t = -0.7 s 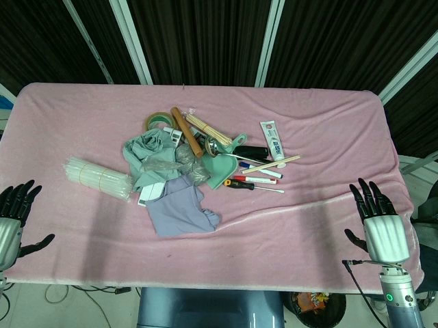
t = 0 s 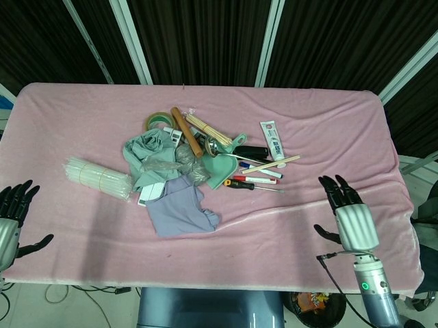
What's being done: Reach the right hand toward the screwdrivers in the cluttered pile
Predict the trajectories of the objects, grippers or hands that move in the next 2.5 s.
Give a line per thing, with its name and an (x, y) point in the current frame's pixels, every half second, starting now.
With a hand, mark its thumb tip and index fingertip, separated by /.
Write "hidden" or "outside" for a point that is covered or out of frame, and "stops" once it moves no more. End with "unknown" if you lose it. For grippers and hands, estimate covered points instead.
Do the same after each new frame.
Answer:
screwdriver with black and yellow handle: (253, 187) (253, 187) (253, 187) (253, 187) (253, 185) (243, 185)
white marker with red cap: (255, 180) (255, 180) (255, 180) (255, 180) (255, 178) (254, 194)
right robot hand: (314, 225)/(319, 178) (260, 210)/(258, 181) (244, 196)/(242, 176) (244, 193)/(243, 175) (246, 187)/(246, 175) (238, 188)/(236, 177)

